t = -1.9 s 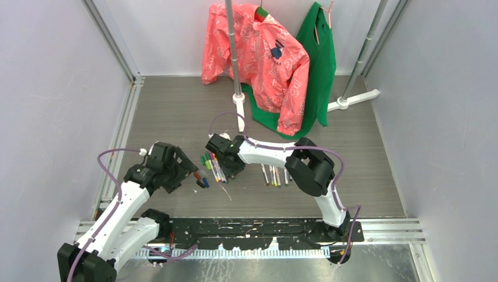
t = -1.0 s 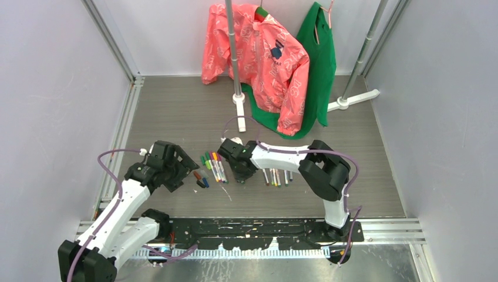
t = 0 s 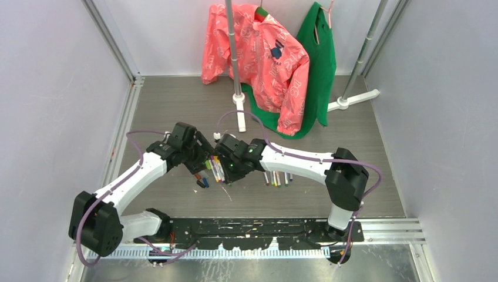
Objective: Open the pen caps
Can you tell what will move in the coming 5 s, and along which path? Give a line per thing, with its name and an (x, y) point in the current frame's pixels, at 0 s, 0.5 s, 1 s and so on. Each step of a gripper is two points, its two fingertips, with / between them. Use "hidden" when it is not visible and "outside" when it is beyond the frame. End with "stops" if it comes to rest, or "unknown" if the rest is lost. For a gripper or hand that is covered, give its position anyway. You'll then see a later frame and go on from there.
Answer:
white pen with green end: (226, 173) (223, 173) (222, 173) (221, 172) (221, 173) (222, 174) (224, 175) (227, 175) (227, 175) (228, 176) (238, 175)
yellow pen cap: (218, 160) (216, 160) (214, 158) (213, 159) (213, 160) (213, 162) (215, 163) (216, 163) (216, 163) (216, 163) (207, 159)
robot's left gripper: (206, 166)/(218, 154) (210, 165)/(217, 157) (213, 161)/(214, 160) (214, 159)/(215, 158) (215, 158)/(216, 157) (213, 160)/(214, 159) (215, 162)/(216, 160) (215, 160)/(216, 159) (217, 162)/(218, 160) (218, 163)/(218, 161) (209, 138)/(209, 136)
robot's right gripper: (227, 181)/(230, 180) (225, 181)/(228, 180) (224, 183)/(226, 182) (222, 182)/(226, 180) (219, 179)/(224, 177) (221, 180)/(224, 179) (225, 182)/(227, 181) (226, 180)/(228, 179) (228, 181)/(230, 180) (229, 182)/(231, 181) (246, 203)/(248, 201)

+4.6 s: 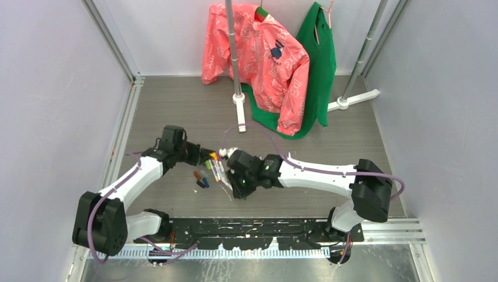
white pen with green end: (229, 178) (241, 174) (253, 169) (254, 166) (255, 171) stops
yellow pen cap: (213, 156) (205, 160) (197, 164) (193, 170) stops
robot's left gripper: (213, 154)/(213, 153) (208, 140)/(208, 139) (197, 164)/(198, 163) (191, 171)/(192, 170) (191, 171)/(193, 170) (191, 170)/(194, 169) (191, 170)/(196, 168) (189, 168)/(195, 165) (187, 164)/(193, 160) stops
robot's right gripper: (235, 196)/(238, 194) (250, 198)/(252, 197) (253, 174)/(255, 173) (254, 172)/(257, 171) (253, 173)/(258, 171) (244, 166)/(250, 164) (234, 170)/(241, 167) (227, 172)/(234, 169) (224, 173)/(231, 170) (222, 175)/(229, 172) (230, 175)/(230, 175)

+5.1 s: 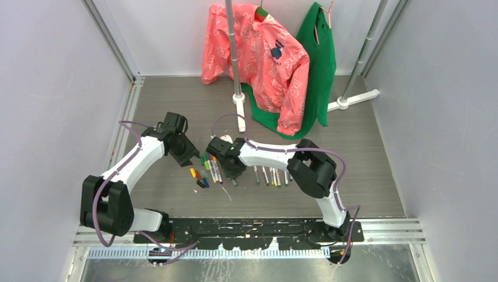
white pen with teal end: (230, 174) (227, 174) (225, 175) (223, 175) (223, 178) (224, 176) (227, 175) (236, 176) (249, 176) (260, 173) (261, 172)
magenta pen cap: hidden hidden hidden (216, 162) (216, 163) (216, 161) (220, 160) (220, 159) (212, 159) (203, 163) (200, 167)
robot's left gripper: (192, 163)/(198, 157) (207, 161)/(213, 156) (212, 163)/(218, 157) (214, 163)/(219, 158) (218, 161)/(219, 159) (219, 160)/(221, 158) (219, 158)/(221, 157) (223, 152)/(225, 150) (213, 150)/(215, 148) (201, 164)/(203, 162) (198, 167)/(201, 166)
robot's right gripper: (233, 177)/(233, 177) (230, 175)/(230, 174) (227, 178)/(228, 178) (226, 178)/(226, 178) (225, 180)/(226, 179) (223, 180)/(227, 178) (225, 179)/(227, 178) (235, 182)/(237, 181) (250, 188)/(251, 187) (261, 175)/(263, 175) (260, 175)/(262, 174)

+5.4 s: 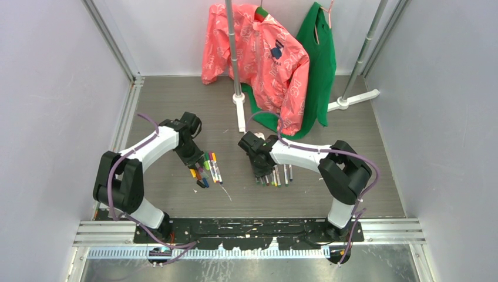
robot's left gripper: (198, 169)/(201, 167) (197, 170)/(200, 168) (195, 166)/(199, 163) (196, 158)/(202, 153) (195, 157)/(204, 147) (189, 165)/(203, 148) (184, 163)/(199, 146) (183, 165)/(198, 148) (183, 165)/(198, 148) (183, 165)/(198, 149) (177, 167)/(194, 150)
robot's right gripper: (260, 176)/(262, 175) (259, 175)/(263, 174) (255, 169)/(261, 167) (252, 167)/(261, 164) (241, 166)/(250, 162) (228, 169)/(238, 165) (222, 170)/(231, 166) (218, 171)/(227, 167) (217, 172)/(227, 168) (218, 172)/(228, 168) (220, 174)/(223, 173)

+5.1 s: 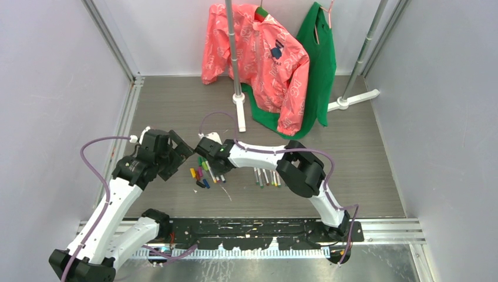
white pen with dark blue end: (219, 171) (231, 176) (235, 180) (230, 178) (226, 176) (225, 174) (226, 171) (227, 172) (228, 172) (231, 172) (233, 173)
robot's left gripper: (177, 168)/(194, 150) (187, 171)/(202, 152) (193, 168)/(205, 149) (206, 166)/(218, 149) (212, 166)/(224, 152) (217, 163)/(224, 155) (219, 161)/(223, 157) (220, 161)/(222, 159) (222, 159)/(223, 158) stops
robot's right gripper: (220, 174)/(222, 173) (231, 178)/(233, 177) (236, 180)/(238, 179) (231, 181)/(233, 181) (226, 177)/(228, 177) (225, 175)/(227, 174) stops

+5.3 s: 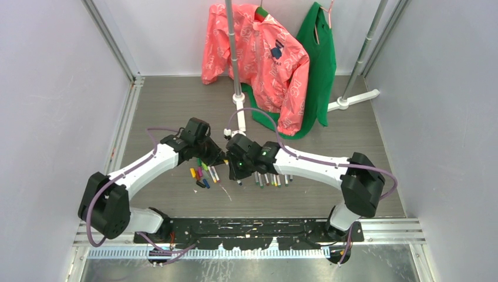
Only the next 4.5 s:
white pen with dark blue end: (234, 173) (243, 175) (254, 171) (266, 171) (277, 170) (281, 170) stops
yellow pen cap: (225, 161) (218, 157) (210, 156) (203, 168) (197, 180) (194, 185) stops
robot's left gripper: (227, 159)/(228, 158) (223, 150)/(224, 149) (211, 154)/(212, 153) (196, 179)/(198, 177) (194, 184)/(195, 183) (193, 185)/(196, 183) (193, 187)/(196, 184) (189, 177)/(197, 170) (183, 172)/(194, 162) (180, 173)/(191, 164)
robot's right gripper: (233, 177)/(234, 177) (241, 184)/(243, 184) (253, 175)/(255, 175) (275, 170)/(277, 169) (281, 171)/(283, 171) (280, 171)/(284, 171) (280, 171)/(286, 171) (269, 153)/(277, 153) (233, 167)/(241, 164) (219, 171)/(227, 168)

